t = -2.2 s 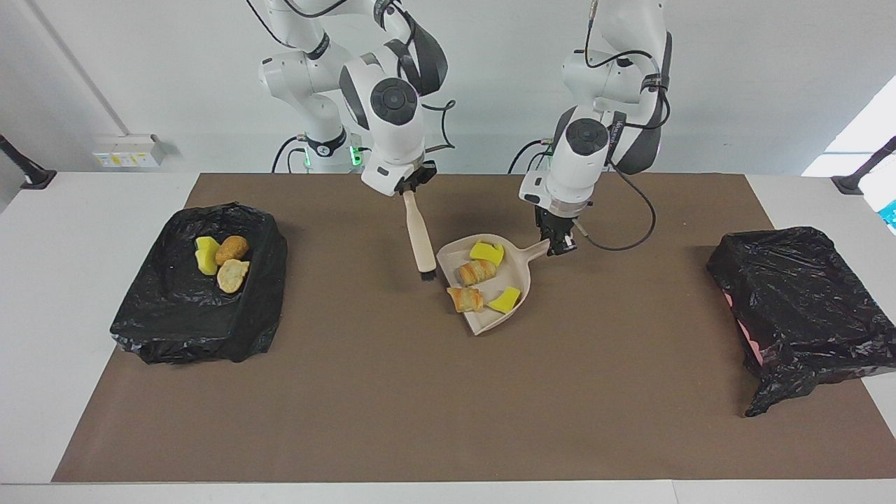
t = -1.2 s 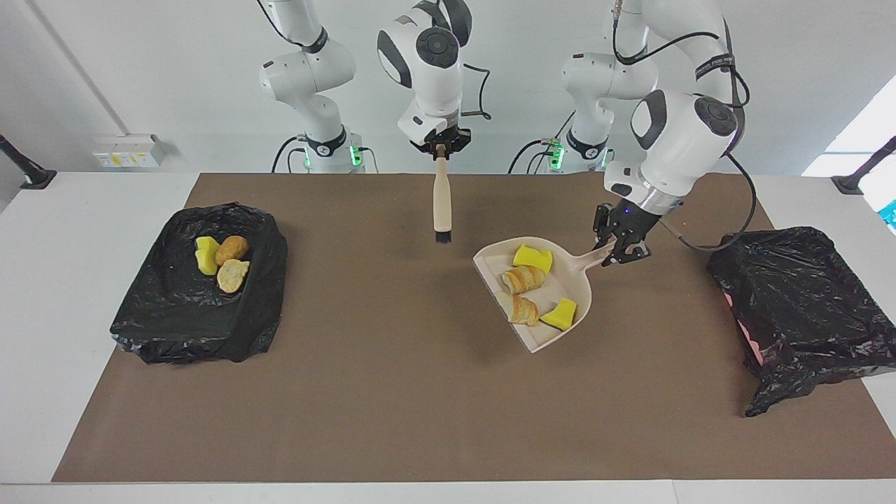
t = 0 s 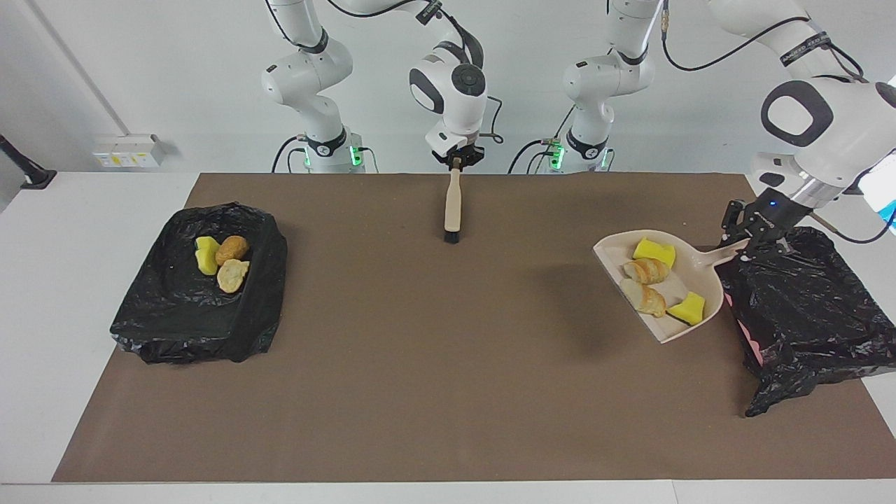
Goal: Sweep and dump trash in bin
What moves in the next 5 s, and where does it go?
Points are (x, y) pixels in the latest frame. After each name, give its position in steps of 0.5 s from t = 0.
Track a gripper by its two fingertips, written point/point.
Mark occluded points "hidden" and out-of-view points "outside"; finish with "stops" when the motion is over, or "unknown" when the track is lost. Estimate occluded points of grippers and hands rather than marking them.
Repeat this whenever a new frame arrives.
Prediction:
beige dustpan: (662, 281) (726, 283) (786, 280) (831, 281) (859, 278) (877, 267) (894, 244) (885, 252) (840, 277) (803, 287) (766, 290)
yellow sponge piece: (655, 252) (715, 251) (771, 249) (820, 249) (838, 251) (836, 256) (839, 292) (840, 291) hidden hidden (840, 291)
yellow sponge piece: (686, 308) (753, 307) (818, 302) (873, 300) (877, 300) (866, 300) (848, 322) (848, 322) hidden hidden (848, 322)
striped croissant: (645, 270) (707, 272) (764, 270) (811, 273) (820, 276) (789, 285) (791, 287) (791, 287) (791, 287) hidden hidden
golden bread piece: (650, 301) (714, 304) (774, 302) (824, 304) (795, 337) (797, 346) stops
left gripper: (449, 169)/(462, 169) (449, 169)/(462, 169) (448, 171)/(461, 171) (438, 175)/(476, 175) (412, 200)/(456, 201) (366, 205)/(413, 205) (288, 174)/(341, 177) (205, 157)/(259, 157) (196, 159)/(249, 159) (196, 166)/(251, 166) (193, 170)/(248, 170)
right gripper: (725, 246)/(736, 259) (793, 238)/(809, 251) (851, 231)/(863, 245) outside outside outside outside outside outside (837, 206)/(856, 210) (775, 213)/(794, 215)

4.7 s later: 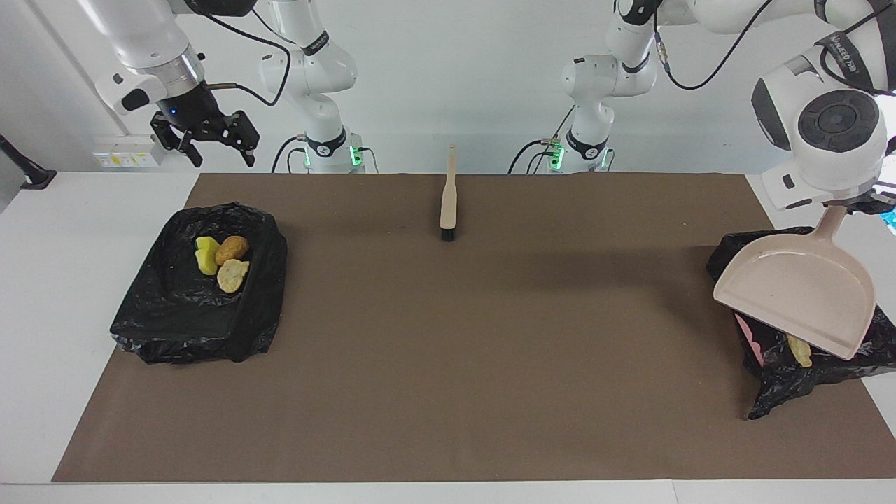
beige dustpan: (797, 288) (751, 291) (723, 301) (655, 315) (560, 312) (483, 320) (463, 318) (448, 325) stops
right gripper: (827, 209)/(847, 211) (749, 216)/(767, 217) (699, 228)/(717, 228) (628, 241)/(646, 239) (539, 241)/(557, 239) (468, 253)/(486, 253) (453, 252)/(471, 252) (441, 266)/(466, 267) (470, 257)/(516, 258) (545, 275)/(591, 273) (616, 282)/(662, 281)

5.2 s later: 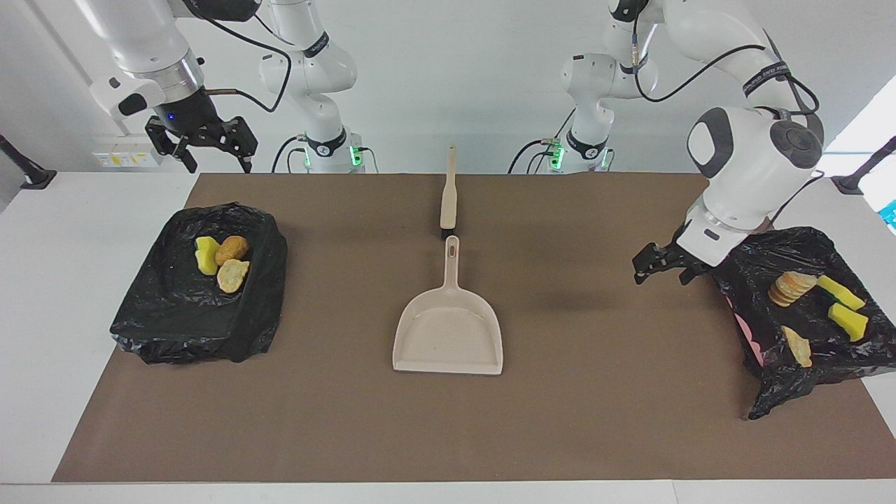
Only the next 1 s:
right gripper: (638, 283)/(685, 283) (677, 256)/(731, 255) (692, 223)/(748, 224)

